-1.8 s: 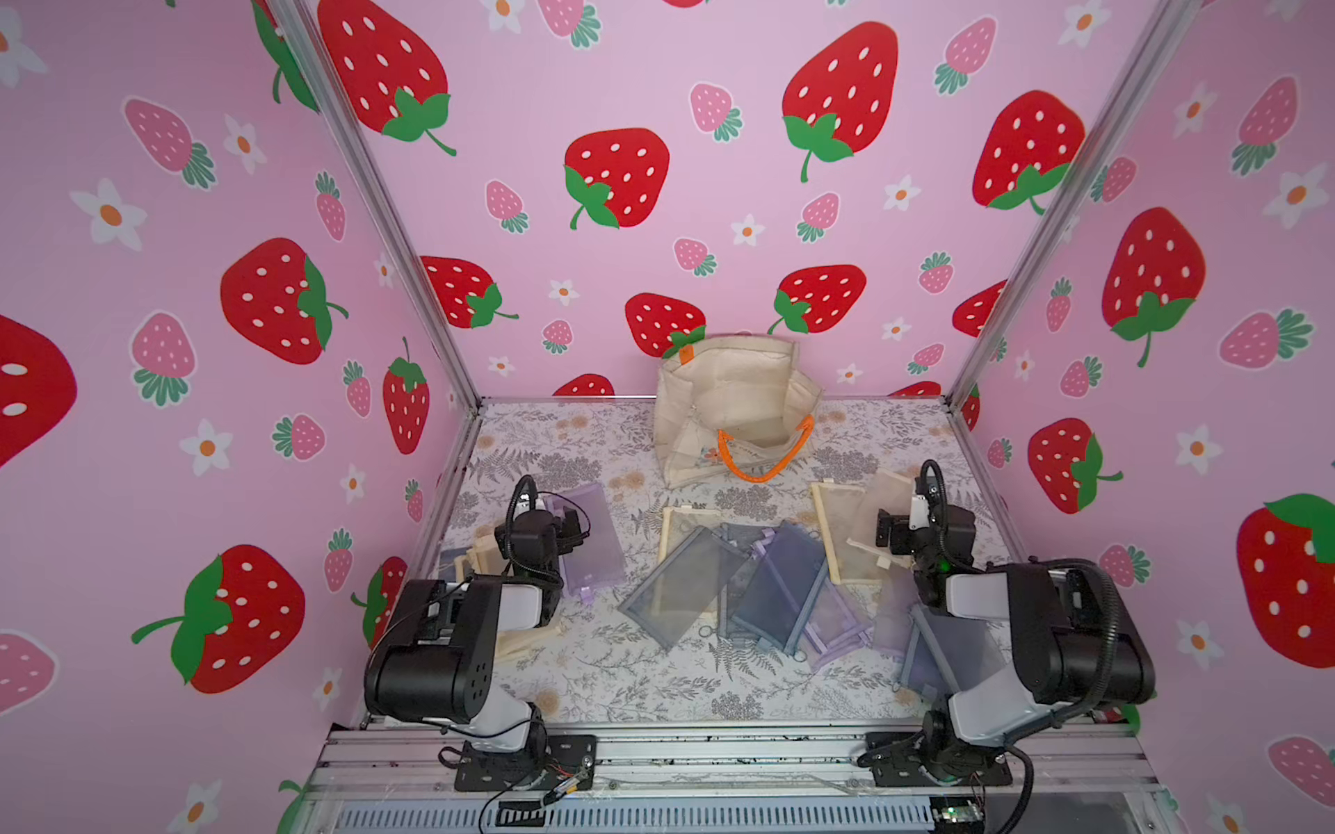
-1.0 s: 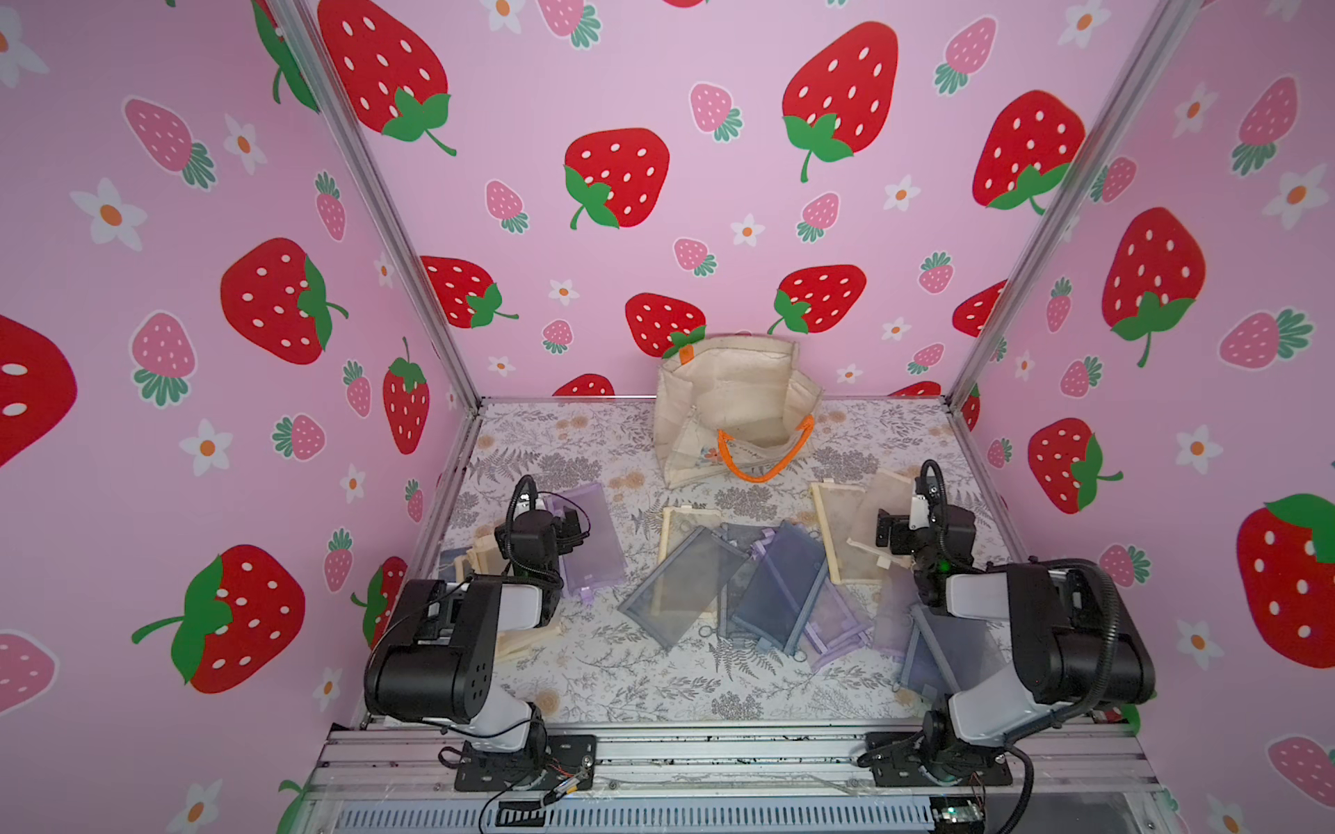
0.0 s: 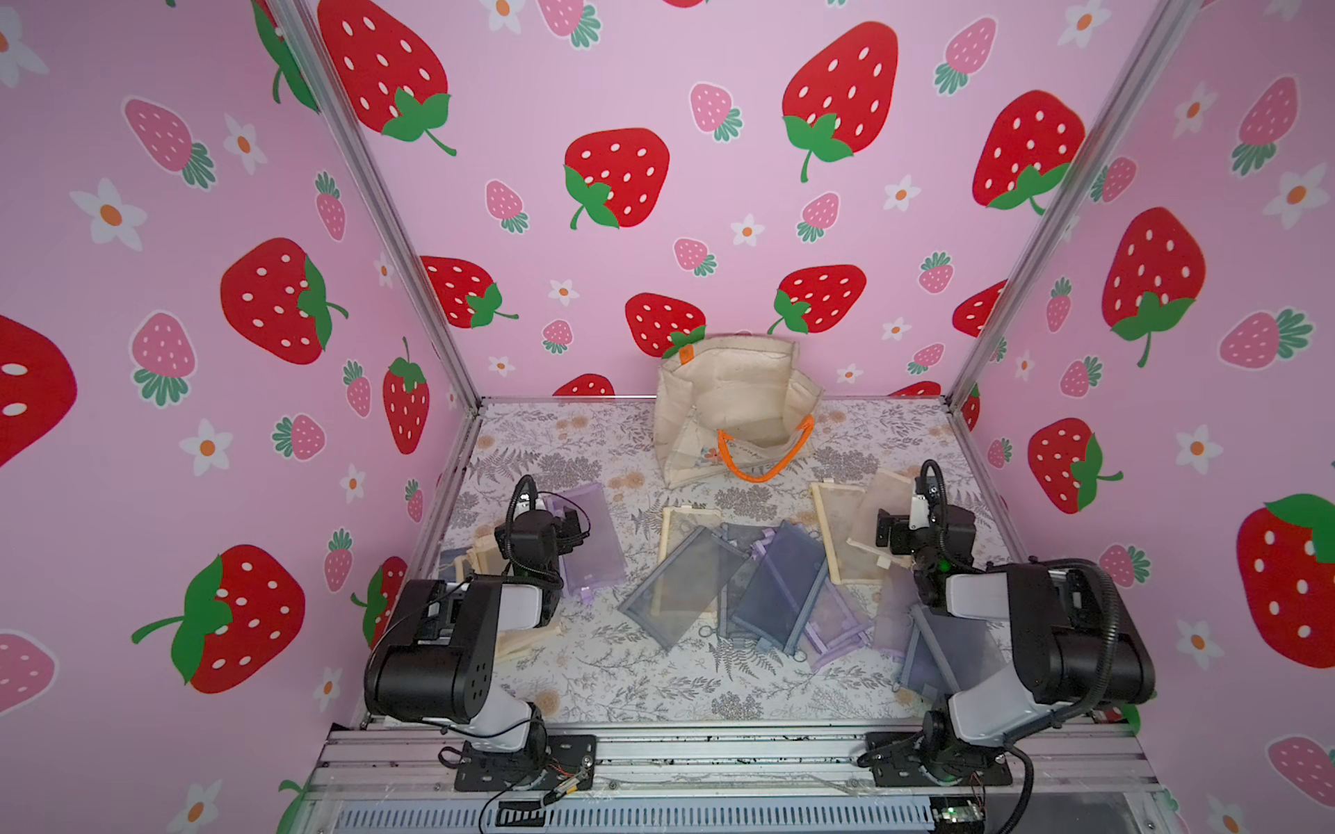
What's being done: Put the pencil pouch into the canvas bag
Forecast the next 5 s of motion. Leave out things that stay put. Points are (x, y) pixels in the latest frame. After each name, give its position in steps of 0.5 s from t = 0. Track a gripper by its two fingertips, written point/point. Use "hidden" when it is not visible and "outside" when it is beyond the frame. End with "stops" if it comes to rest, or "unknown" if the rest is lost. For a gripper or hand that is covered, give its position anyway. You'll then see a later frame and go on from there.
blue mesh pencil pouch: (778, 586) (778, 586) (778, 586) (778, 586) (778, 586) (778, 586) (776, 584) (773, 583) (771, 569) (771, 537) (770, 505)
robot's left gripper: (515, 521)/(564, 510) (515, 522)/(564, 511) (513, 515)/(566, 504) (534, 523)/(588, 508) (652, 574)/(700, 579) (730, 579)/(764, 584) (755, 592)/(772, 595) (776, 603)/(776, 603) (768, 584)/(768, 584) (758, 579)/(759, 580) (754, 551)/(755, 551)
robot's right gripper: (882, 512)/(933, 512) (884, 512)/(936, 514) (900, 494)/(957, 498) (887, 488)/(946, 490) (827, 562)/(871, 561) (798, 587)/(836, 589) (790, 590)/(823, 593) (790, 588)/(817, 590) (792, 580)/(820, 580) (797, 568)/(824, 565) (825, 553)/(849, 553)

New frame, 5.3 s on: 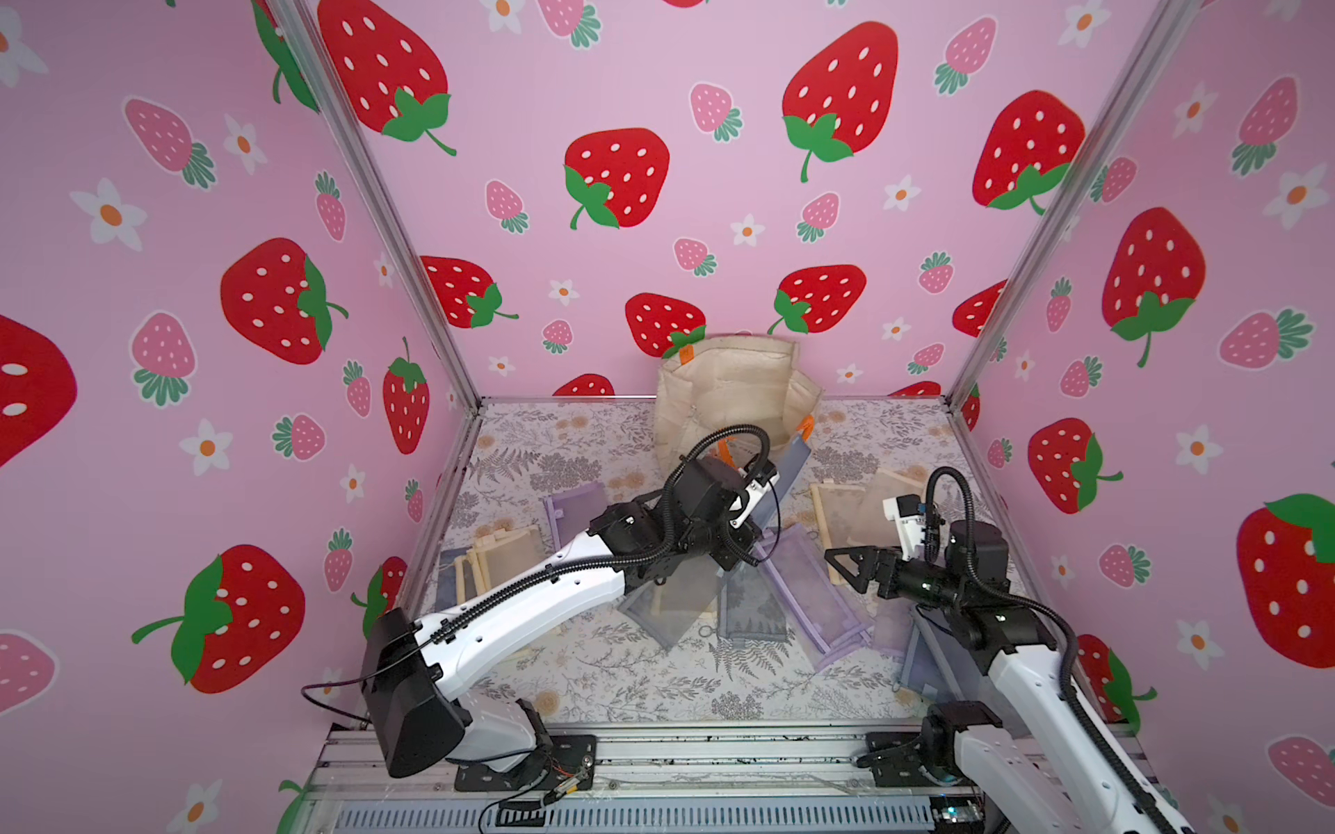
blue mesh pencil pouch: (770, 486) (799, 394) (809, 373) (799, 348) (768, 380) (758, 403) hidden hidden hidden hidden hidden
purple mesh pencil pouch: (809, 590) (809, 590) (809, 590) (809, 590) (809, 590) (809, 590) (809, 590) (809, 590) (806, 590) (792, 590) (759, 588)
purple mesh pencil pouch: (814, 598) (814, 598) (814, 598) (814, 598) (814, 598) (814, 598) (814, 598) (814, 598) (811, 599) (796, 602) (759, 600)
robot's left gripper: (750, 520)/(751, 520) (762, 414)/(762, 415) (773, 390)/(774, 391) (756, 365)/(756, 366) (732, 386)/(733, 387) (726, 406)/(726, 407) (726, 390)/(734, 413) (721, 404)/(771, 444) (730, 594)/(772, 608) (746, 595)/(784, 602) (715, 578)/(744, 579)
robot's right gripper: (827, 553)/(851, 554) (826, 549)/(850, 550) (826, 548)/(850, 550) (825, 548)/(850, 551) (825, 547)/(850, 550) (824, 543)/(849, 547) (827, 539)/(852, 544) (826, 550)/(854, 555) (815, 561)/(844, 567) (806, 579)/(840, 589) (764, 593)/(795, 593)

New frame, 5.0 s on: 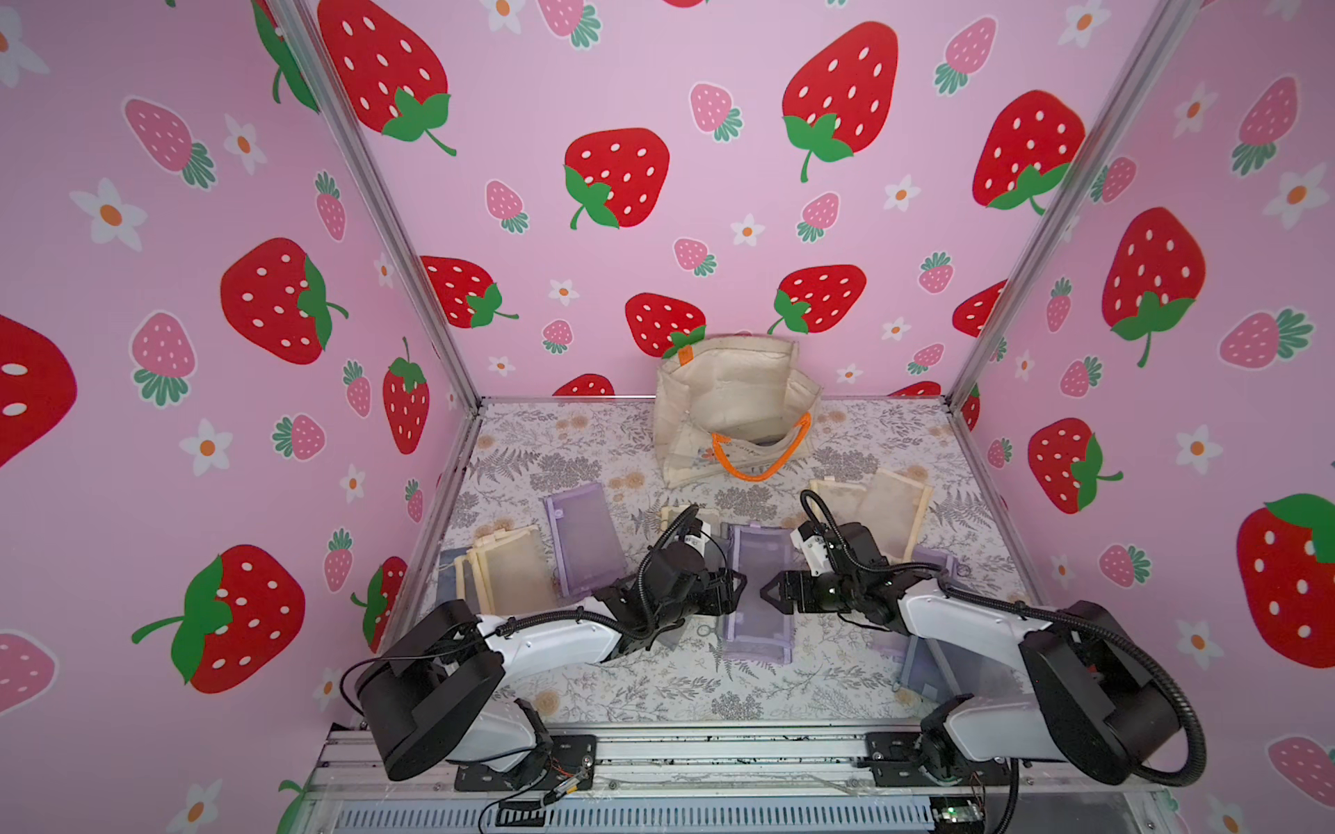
purple mesh pencil pouch: (759, 588) (759, 587) (761, 584) (759, 575) (761, 559) (768, 549) (776, 510) (776, 417) (759, 376) (738, 398) (740, 401)
robot's left gripper: (716, 580)/(746, 580) (716, 594)/(735, 593) (737, 597)/(738, 597) (738, 583)/(740, 583) (734, 572)/(735, 573) (742, 563)/(743, 564) (735, 554)/(736, 555) (659, 544)/(699, 555) (652, 550)/(692, 562) stops
robot's right gripper: (763, 593)/(794, 593) (765, 587)/(790, 587) (759, 583)/(779, 582) (762, 571)/(785, 570) (782, 548)/(808, 548) (776, 541)/(789, 536) (776, 530)/(777, 529) (795, 399)/(797, 397) (762, 378)/(763, 375) (759, 399)/(759, 397) (767, 397)/(767, 394)

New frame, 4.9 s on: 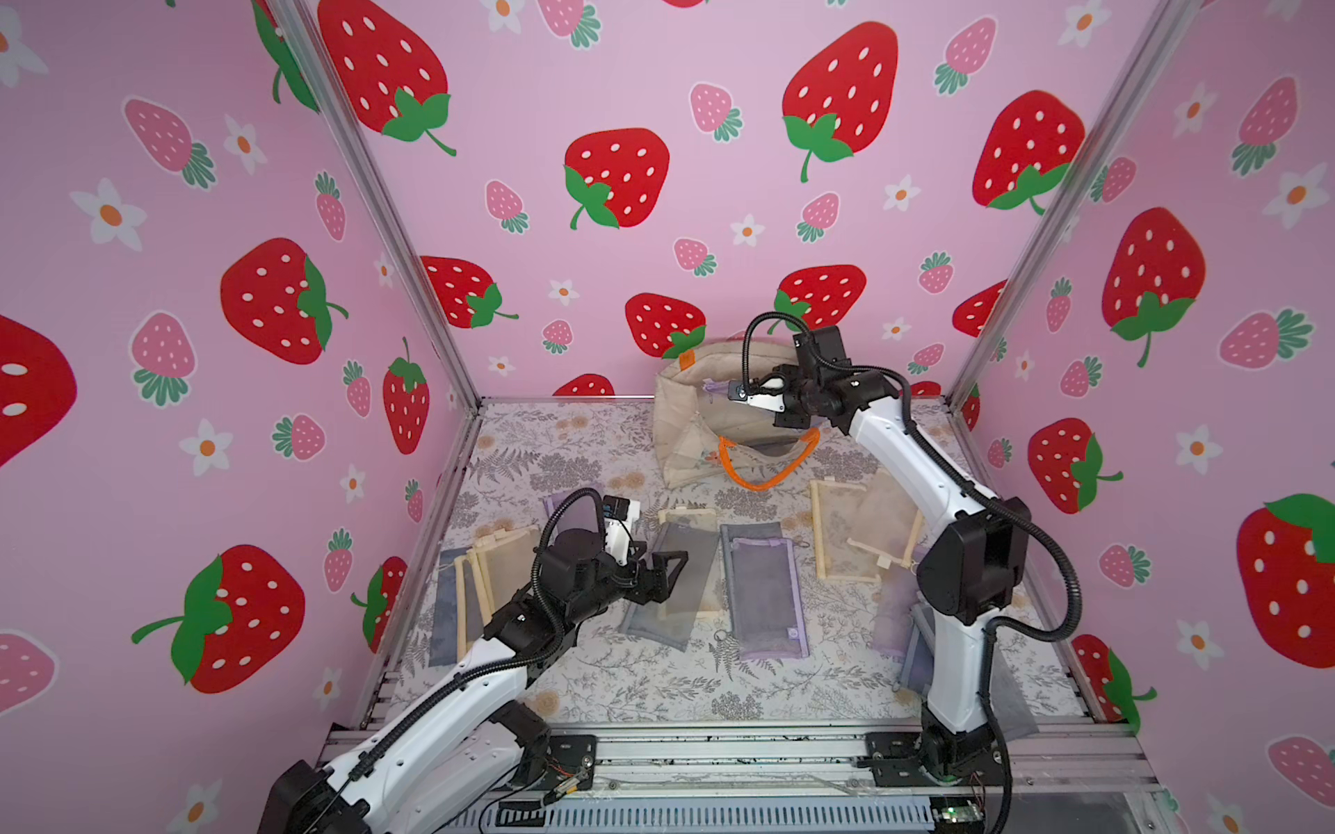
purple mesh pencil pouch: (741, 398) (738, 413) (747, 421) (754, 429) (759, 434) (759, 434) (759, 434) (759, 434) (759, 434) hidden hidden
grey mesh pencil pouch: (674, 584) (674, 584) (674, 584) (674, 584) (674, 584) (674, 583) (679, 579) (688, 574) (702, 561) (725, 494) (737, 449)
robot's left gripper: (647, 545)/(686, 556) (646, 544)/(684, 554) (641, 551)/(680, 559) (632, 558)/(672, 560) (629, 571)/(667, 567) (639, 583)/(669, 579) (655, 586)/(667, 584) (668, 586)/(669, 586) (658, 585)/(677, 584) stops
robot's right gripper: (766, 398)/(766, 396) (762, 405)/(762, 402) (739, 422)/(743, 385) (773, 456)/(803, 423) (730, 609)/(754, 590) (696, 595)/(719, 583) (687, 586)/(707, 577) (693, 577)/(701, 574) (703, 561)/(705, 560) (745, 484)/(746, 481) (786, 370)/(787, 367)

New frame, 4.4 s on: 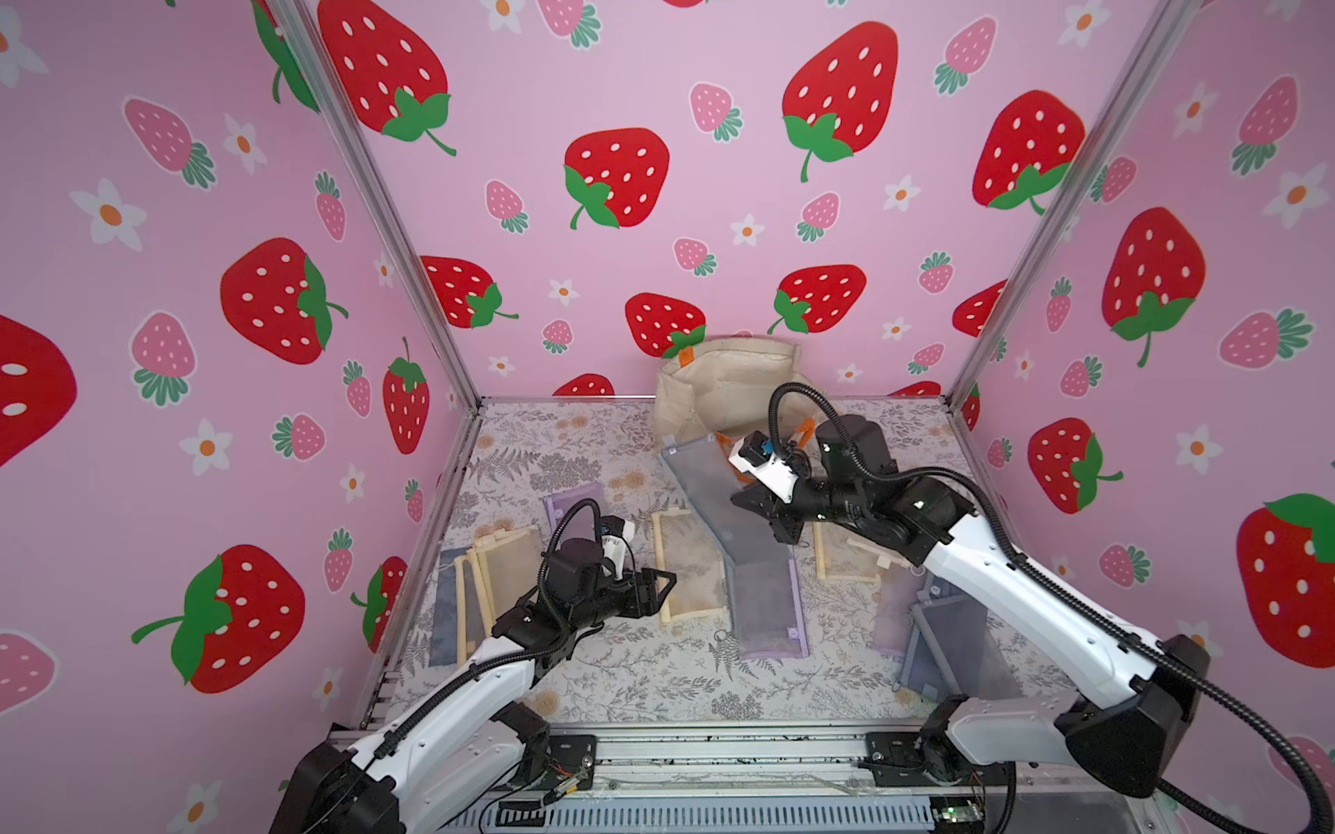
grey mesh pencil pouch: (724, 500) (736, 455) (748, 411) (755, 394) (755, 419) (755, 432) stops
robot's left gripper: (646, 578)/(675, 579) (650, 582)/(678, 582) (658, 569)/(686, 569) (660, 559)/(688, 561) (661, 553)/(688, 556) (658, 553)/(686, 555) (654, 563)/(683, 565) (693, 590)/(721, 594) (727, 584)/(749, 587) (738, 581)/(756, 582) (752, 581)/(757, 581)
robot's right gripper: (735, 499)/(736, 496) (789, 376)/(791, 373) (765, 384)/(766, 381) (773, 392)/(773, 389) (766, 411)/(766, 409) (753, 433)/(753, 394) (789, 401)/(836, 365) (798, 554)/(843, 546) (781, 586)/(815, 586) (779, 588)/(802, 589) (777, 587)/(793, 588)

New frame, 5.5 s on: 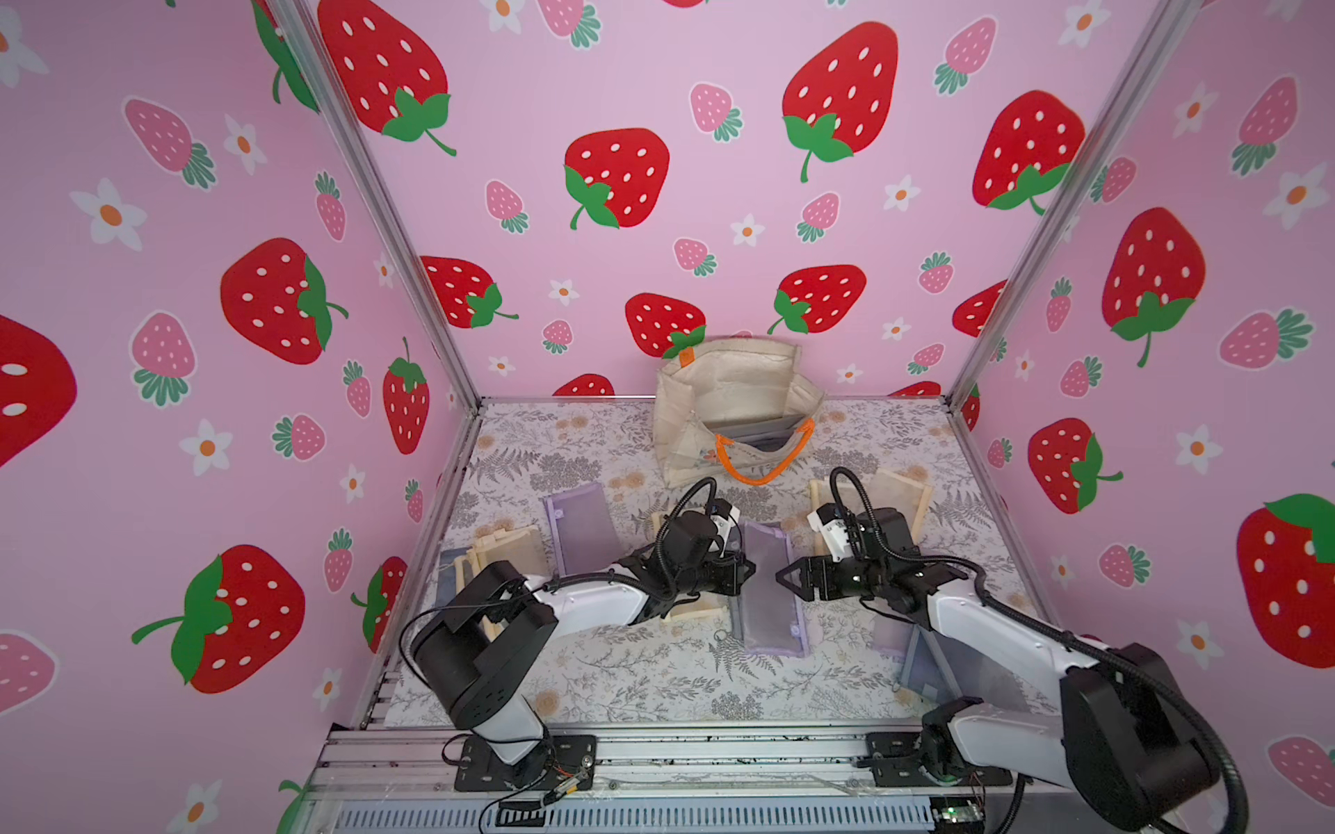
purple mesh pencil pouch: (770, 590) (747, 567) (738, 561) (742, 559) (745, 553) (748, 549) (749, 550) (749, 550) (766, 525) (770, 430) (751, 371)
robot's left gripper: (755, 569)/(755, 569) (744, 548)/(744, 549) (736, 541)/(737, 542) (738, 540)/(738, 540) (741, 533)/(741, 534) (738, 533)/(738, 533) (738, 540)/(738, 541) (733, 543)/(733, 544) (725, 536)/(728, 539) (681, 526)/(715, 546) (665, 545)/(703, 562)
robot's right gripper: (777, 578)/(804, 575) (785, 565)/(812, 549) (785, 558)/(805, 536) (781, 562)/(798, 539) (778, 555)/(791, 530) (778, 553)/(793, 527) (763, 555)/(769, 528) (757, 552)/(757, 546) (764, 547)/(765, 544) (791, 432)/(794, 430) (773, 379)/(774, 376)

